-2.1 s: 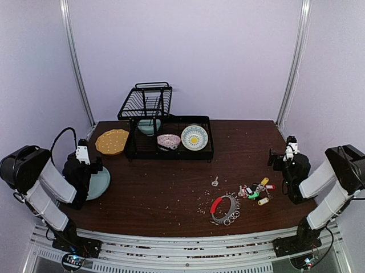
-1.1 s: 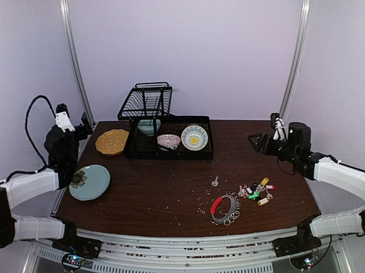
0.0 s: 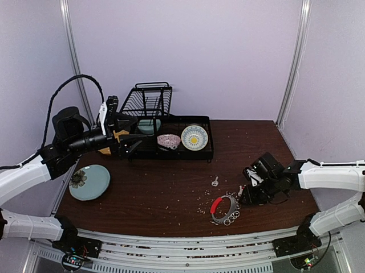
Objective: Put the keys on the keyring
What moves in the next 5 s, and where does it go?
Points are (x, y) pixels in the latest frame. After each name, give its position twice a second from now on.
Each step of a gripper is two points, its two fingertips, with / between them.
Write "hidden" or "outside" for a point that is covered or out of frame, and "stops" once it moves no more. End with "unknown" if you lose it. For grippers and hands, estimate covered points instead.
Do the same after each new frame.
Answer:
large metal keyring with red handle: (225, 209) (223, 210) (221, 209) (220, 203) (209, 195) (184, 185) (165, 180) (161, 179) (159, 170) (153, 173) (151, 185)
left gripper: (137, 119)/(145, 138) (136, 119)/(144, 137) (134, 119)/(143, 137) (134, 119)/(143, 137) (137, 122)/(145, 138) (148, 139)/(151, 150) (158, 156)/(158, 163) (160, 161)/(160, 164) (158, 160)/(157, 162) (149, 161)/(149, 164) (147, 169)/(147, 171)
right gripper: (241, 201)/(248, 204) (238, 204)/(244, 206) (236, 206)/(240, 208) (232, 207)/(236, 210) (217, 191)/(221, 194) (190, 171)/(193, 174) (169, 161)/(169, 164) (163, 161)/(163, 164) (165, 159)/(164, 166) (168, 158)/(166, 172) (180, 149)/(177, 162)

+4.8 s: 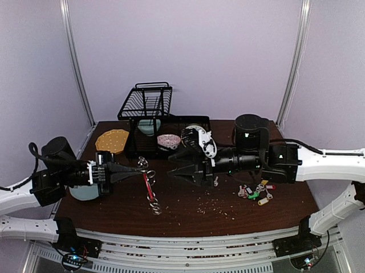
large metal keyring with red handle: (149, 185) (156, 184) (156, 181) (154, 175) (153, 174) (154, 176) (155, 177) (155, 176) stops
key with black tag and white label: (248, 190) (248, 190) (248, 190) hidden hidden (224, 198) (223, 198) (223, 198) (223, 198) (222, 195) (222, 192)
key with red tag: (242, 192) (242, 192) (242, 192) (242, 192) (224, 195) (217, 198) stops
left gripper: (144, 169)/(144, 172) (152, 168)/(152, 171) (154, 167)/(154, 169) (152, 163)/(152, 166) stops
right gripper: (168, 158)/(167, 173) (200, 133)/(193, 142) (232, 174)/(236, 181) (242, 189)/(248, 193) (224, 197)/(230, 200) (216, 194)/(222, 196) (223, 189)/(230, 193) (223, 191)/(227, 194) (224, 194)/(227, 196) (223, 194)/(225, 196) (224, 188)/(227, 189)

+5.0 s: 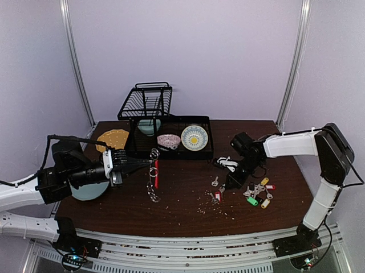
large metal keyring with red handle: (155, 174) (157, 172) (155, 173) (156, 175) (161, 172) (159, 172) (160, 167) (156, 173) (149, 173) (154, 174) (156, 176)
key with black tag and white label: (222, 192) (183, 171) (167, 181) (160, 178) (159, 174) (162, 167) (162, 163) (159, 168) (154, 172) (153, 171) (151, 169)
left gripper: (152, 161)/(152, 163) (155, 160)/(155, 162) (156, 158)/(156, 160) (156, 160)/(156, 163) (158, 161)/(158, 164) (159, 157)/(159, 159) (158, 155)/(158, 157) (154, 161)/(154, 163) (152, 164)/(152, 167) (152, 163)/(152, 166) (150, 162)/(150, 164)
right gripper: (224, 187)/(227, 188) (187, 162)/(189, 164) (170, 176)/(172, 178) (163, 169)/(165, 171) (159, 164)/(160, 166) (162, 160)/(164, 162) (165, 155)/(167, 157) (161, 164)/(163, 166) (158, 168)/(160, 171) (157, 165)/(158, 167) (155, 162)/(156, 165)

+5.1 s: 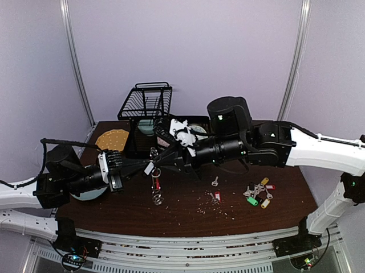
large metal keyring with red handle: (156, 176) (154, 175) (158, 174) (162, 181) (160, 190) (160, 185) (160, 185) (159, 179) (156, 174) (155, 173) (155, 170)
key with black tag and white label: (150, 168) (150, 167) (154, 163) (160, 168) (159, 187) (158, 186) (158, 182) (157, 174) (157, 165) (153, 164) (151, 166)
left gripper: (150, 162)/(150, 164) (150, 161)/(150, 163) (151, 161)/(152, 167) (155, 159)/(155, 174) (157, 160)/(155, 176) (156, 168)/(154, 180) (157, 169)/(156, 176) (156, 165)/(156, 168) (154, 156)/(154, 159) stops
right gripper: (154, 162)/(155, 164) (153, 161)/(155, 164) (158, 157)/(159, 160) (164, 162)/(165, 165) (162, 177)/(163, 180) (161, 177)/(163, 180) (163, 173)/(166, 180) (166, 160)/(171, 172) (163, 152)/(164, 155) (155, 152)/(155, 155) (153, 155)/(153, 158)

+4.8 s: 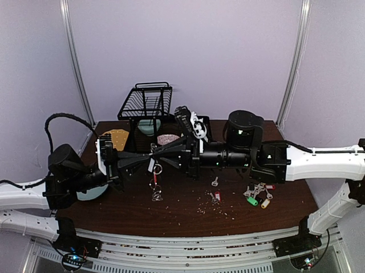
large metal keyring with red handle: (156, 173) (153, 164) (154, 162) (157, 175) (155, 168) (158, 180) (160, 179) (168, 180) (169, 183) stops
key with black tag and white label: (152, 165) (150, 167) (152, 167) (155, 167) (152, 168) (151, 168) (154, 170) (162, 175) (162, 179) stops
left gripper: (152, 154)/(152, 157) (152, 157)/(152, 159) (153, 158)/(153, 160) (153, 159)/(153, 161) (153, 159)/(153, 161) (153, 160)/(153, 162) (156, 161)/(156, 165) (161, 164)/(161, 171) (163, 169)/(162, 175) (163, 166)/(162, 173) (163, 165)/(162, 172)
right gripper: (153, 152)/(153, 155) (154, 159)/(153, 164) (156, 158)/(155, 163) (158, 153)/(158, 156) (155, 156)/(156, 160) (154, 159)/(154, 163) (159, 163)/(159, 166) (166, 167)/(167, 169) (166, 172)/(167, 174) stops

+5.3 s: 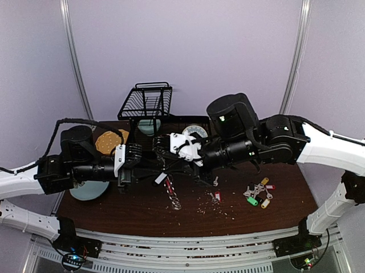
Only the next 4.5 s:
large metal keyring with red handle: (170, 185) (170, 178) (172, 172) (171, 167) (167, 155) (168, 162) (164, 157) (162, 149) (160, 144) (159, 143)
key with black tag and white label: (161, 178) (161, 177) (161, 175) (158, 167) (153, 155) (153, 162) (151, 160) (148, 150) (147, 144) (148, 142)
left gripper: (163, 164)/(163, 171) (163, 164)/(163, 169) (163, 164)/(163, 167) (158, 158)/(158, 161) (151, 148)/(151, 151) (152, 154)/(152, 157) (149, 153)/(149, 156) (145, 145)/(146, 148) (143, 141)/(145, 144) (144, 140)/(145, 143)
right gripper: (165, 169)/(166, 172) (164, 168)/(165, 171) (164, 166)/(165, 169) (173, 151)/(171, 163) (168, 150)/(167, 156) (157, 154)/(157, 158) (154, 153)/(154, 156) (149, 152)/(149, 156) (145, 148)/(145, 152) (143, 145)/(143, 149)

